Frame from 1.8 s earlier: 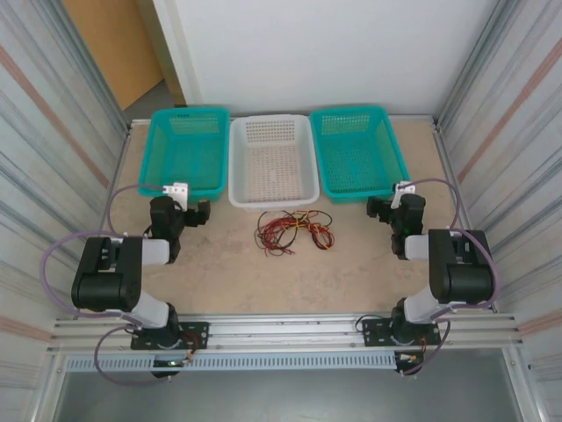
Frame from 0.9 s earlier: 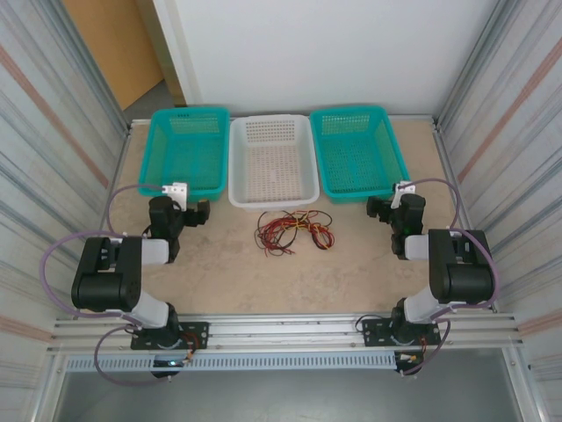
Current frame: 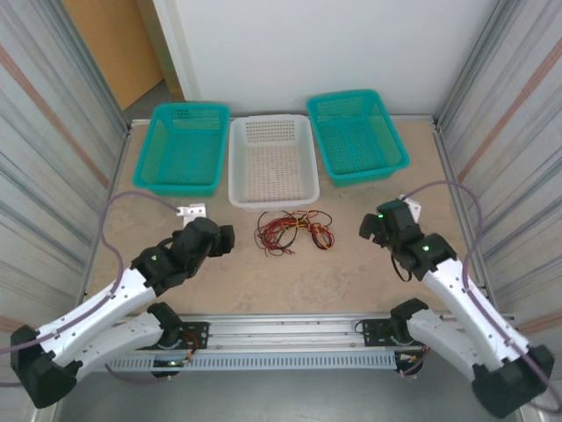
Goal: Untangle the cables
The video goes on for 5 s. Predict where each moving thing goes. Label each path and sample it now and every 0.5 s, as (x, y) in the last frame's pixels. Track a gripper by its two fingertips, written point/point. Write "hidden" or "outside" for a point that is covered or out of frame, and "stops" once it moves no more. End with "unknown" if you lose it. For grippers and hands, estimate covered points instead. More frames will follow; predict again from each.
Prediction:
white plastic basket: (273, 162) (272, 156) (271, 150) (273, 143) stops
tangle of red and black cables: (292, 232) (292, 232) (292, 232) (292, 232) (291, 232) (291, 229) (282, 217) (270, 201) (270, 190) (266, 194) (264, 186)
yellow cable: (309, 228) (309, 228) (309, 228) (309, 228) (309, 228) (310, 228) (300, 217) (288, 195) (285, 182) (282, 185) (277, 175)
robot's left gripper: (195, 232)/(226, 230) (237, 227)/(263, 227) (242, 196)/(266, 192) (237, 193)/(263, 189) (205, 232)/(232, 230) (204, 237)/(229, 235) (206, 224)/(236, 223) (227, 181)/(252, 190) (264, 186)/(273, 199) (270, 201)/(271, 202) (258, 189)/(259, 191)
robot's right gripper: (370, 224)/(403, 235) (365, 199)/(394, 209) (338, 209)/(371, 214) (337, 209)/(369, 214) (304, 221)/(333, 220) (303, 235)/(323, 232) (308, 227)/(312, 226) (301, 207)/(305, 204) (300, 202)/(304, 198) (294, 205)/(310, 191) (321, 156)/(355, 149)

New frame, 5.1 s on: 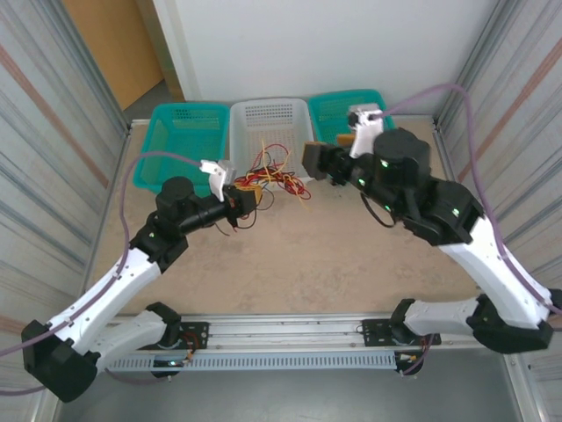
yellow cable: (276, 172) (283, 181) (285, 184) (285, 183) (280, 166) (277, 160) (276, 168) (275, 175) (275, 177) (276, 175) (275, 169)
robot's left gripper: (260, 189)/(262, 191) (267, 194)/(269, 195) (267, 194)/(268, 196) (264, 192)/(266, 193) (257, 174)/(259, 174) (275, 164)/(276, 164) (255, 184)/(256, 184) (257, 191)/(258, 192) (261, 188)/(262, 189) (266, 192)/(267, 193) (267, 202)/(268, 204)
robot's right gripper: (307, 145)/(336, 140) (268, 150)/(284, 148) (265, 145)/(275, 145) (265, 149)/(265, 149) (260, 180)/(260, 180) (296, 199)/(296, 199) (295, 204)/(317, 201) (278, 180)/(297, 188) (276, 170)/(291, 191) (277, 163)/(286, 177) (275, 167)/(275, 167)

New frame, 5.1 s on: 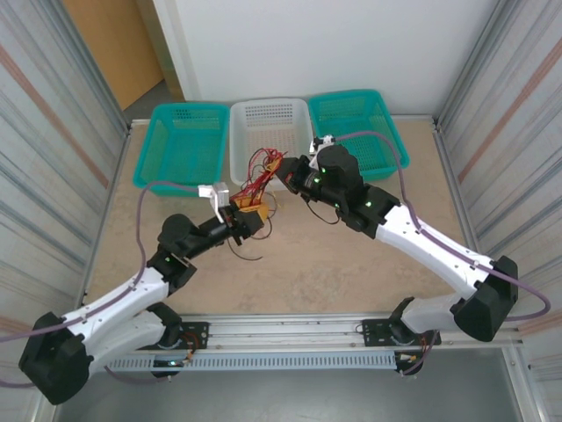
tangle of red and black cables: (260, 190) (263, 190) (265, 188) (266, 186) (267, 185) (266, 186) (265, 186) (281, 199) (290, 209) (283, 214) (278, 207)
yellow cable: (274, 168) (276, 168) (276, 162) (277, 156) (277, 154) (277, 154) (277, 154) (300, 162) (313, 173) (303, 176) (301, 173)
robot's left gripper: (262, 201)/(268, 208) (245, 187)/(269, 205) (266, 187)/(277, 196) (273, 186)/(275, 188) (270, 183)/(272, 185) (268, 184)/(270, 185) (266, 183)/(269, 185) (285, 195)/(286, 197) (299, 211)/(298, 214) (288, 227)/(288, 230) (280, 207)/(282, 208)
robot's right gripper: (274, 167)/(274, 167) (277, 164)/(277, 164) (278, 167)/(278, 167) (272, 167)/(284, 171) (303, 181)/(323, 186) (289, 191)/(301, 191) (296, 193)/(296, 193) (329, 173)/(329, 173) (296, 159)/(296, 159) (297, 125)/(297, 125) (297, 130)/(297, 130)

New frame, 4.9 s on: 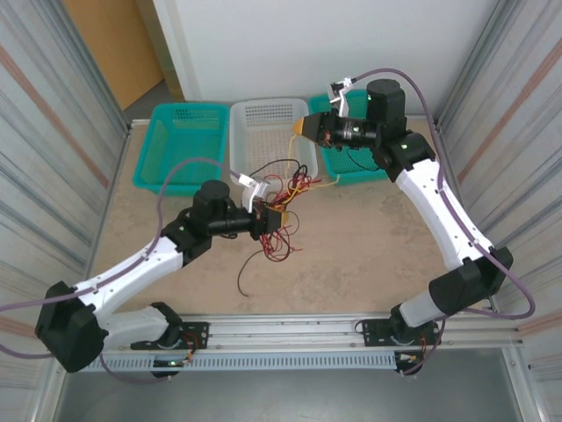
tangle of red and black cables: (279, 213) (272, 186) (271, 183) (270, 180) (260, 183) (262, 190) (267, 193) (267, 190) (263, 189) (253, 187) (255, 198)
yellow cable: (302, 175) (299, 164) (296, 167) (294, 171) (284, 171) (284, 176) (286, 179) (285, 178) (304, 182) (347, 188) (361, 190)
robot's left gripper: (286, 216)/(288, 217) (270, 185)/(272, 185) (269, 180)/(270, 180) (263, 172)/(264, 172) (240, 172)/(242, 171) (257, 187)/(259, 187) (260, 186)/(262, 186) (257, 183)/(259, 183) (255, 182)/(257, 182) (257, 185)/(258, 184) (234, 180)/(235, 179)
robot's right gripper: (295, 127)/(295, 127) (336, 160)/(337, 160) (351, 199)/(351, 199) (330, 188)/(330, 188) (420, 206)/(420, 206) (327, 185)/(351, 194) (321, 179)/(328, 188) (322, 180)/(326, 186) (319, 184)/(320, 184) (362, 198)/(362, 198) (406, 196)/(406, 197)

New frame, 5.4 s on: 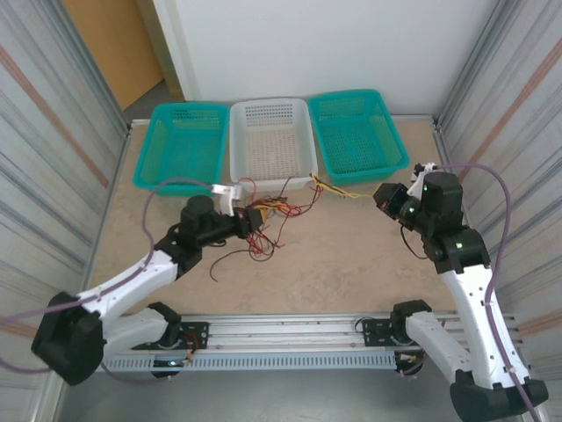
tangle of red and black cables: (269, 221) (272, 233) (275, 244) stops
yellow cable: (338, 190) (334, 191) (329, 193) (321, 197) (384, 172) (407, 164) (368, 180) (329, 196) (280, 180) (223, 144) (179, 120)
robot's left gripper: (264, 213)/(266, 214) (263, 222)/(281, 225) (280, 205)/(298, 231) (296, 188)/(313, 209) (291, 203)/(292, 203) (268, 208)/(278, 214) (243, 188)/(273, 210) (286, 191)/(304, 219) (275, 180)/(276, 180) (211, 148)/(211, 147) (153, 126)/(154, 126)
robot's right gripper: (377, 190)/(377, 190) (370, 194)/(370, 194) (368, 189)/(368, 189) (361, 192)/(361, 193) (410, 184)/(410, 184) (446, 173)/(446, 173) (377, 176)/(377, 177) (336, 190)/(337, 190) (345, 192)/(345, 192) (339, 184)/(364, 197) (333, 202)/(356, 211)

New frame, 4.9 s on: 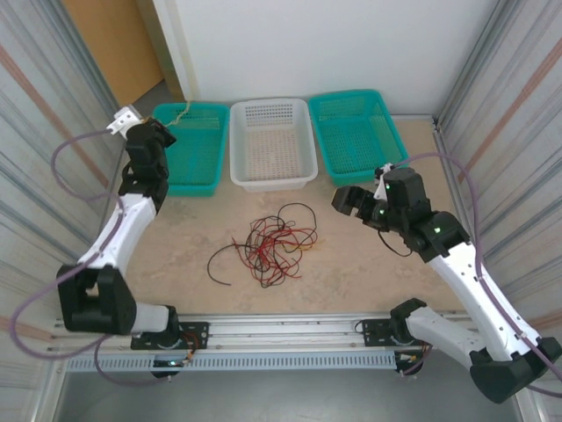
yellow cable: (178, 115) (180, 138) (181, 161) (182, 175) stops
robot's left gripper: (149, 122)/(149, 121) (156, 149)/(183, 133) (205, 167)/(235, 167) (249, 249)/(273, 257) (246, 246)/(270, 250) (241, 248)/(264, 252) (234, 247)/(257, 251) (226, 246)/(250, 248) (219, 243)/(242, 245) (228, 243)/(247, 245) (276, 243)/(292, 248)
robot's right gripper: (336, 198)/(359, 208) (336, 208)/(361, 216) (313, 232)/(331, 235) (339, 239)/(346, 243) (317, 240)/(324, 246) (313, 236)/(321, 244) (291, 222)/(299, 228) (295, 226)/(305, 231) (295, 241)/(302, 244) (292, 217)/(292, 217) (317, 204)/(334, 207)

